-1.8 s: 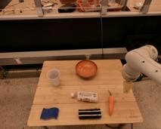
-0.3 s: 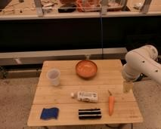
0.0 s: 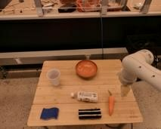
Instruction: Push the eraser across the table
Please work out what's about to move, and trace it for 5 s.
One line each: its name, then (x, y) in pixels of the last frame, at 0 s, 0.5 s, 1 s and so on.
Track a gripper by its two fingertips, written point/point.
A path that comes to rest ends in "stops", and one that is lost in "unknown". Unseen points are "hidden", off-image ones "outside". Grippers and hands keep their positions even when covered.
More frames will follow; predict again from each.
robot's right gripper: (122, 96)/(116, 78) (118, 103)/(111, 84) (114, 108)/(106, 89) (112, 111)/(103, 93) (110, 114)/(101, 96) (108, 116)/(100, 97) (107, 117)/(99, 99) (107, 117)/(99, 99) (107, 117)/(99, 99) (108, 117)/(99, 99) (108, 117)/(100, 99)

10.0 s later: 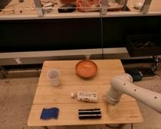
robot's right gripper: (109, 118)/(101, 101) (109, 118)/(101, 101) (108, 119)/(100, 102) (108, 120)/(100, 103) (108, 120)/(100, 103) (108, 121)/(99, 104) (107, 123)/(98, 105) (106, 125)/(98, 107) (103, 123)/(99, 113) (102, 119)/(101, 117) (101, 116)/(100, 115)

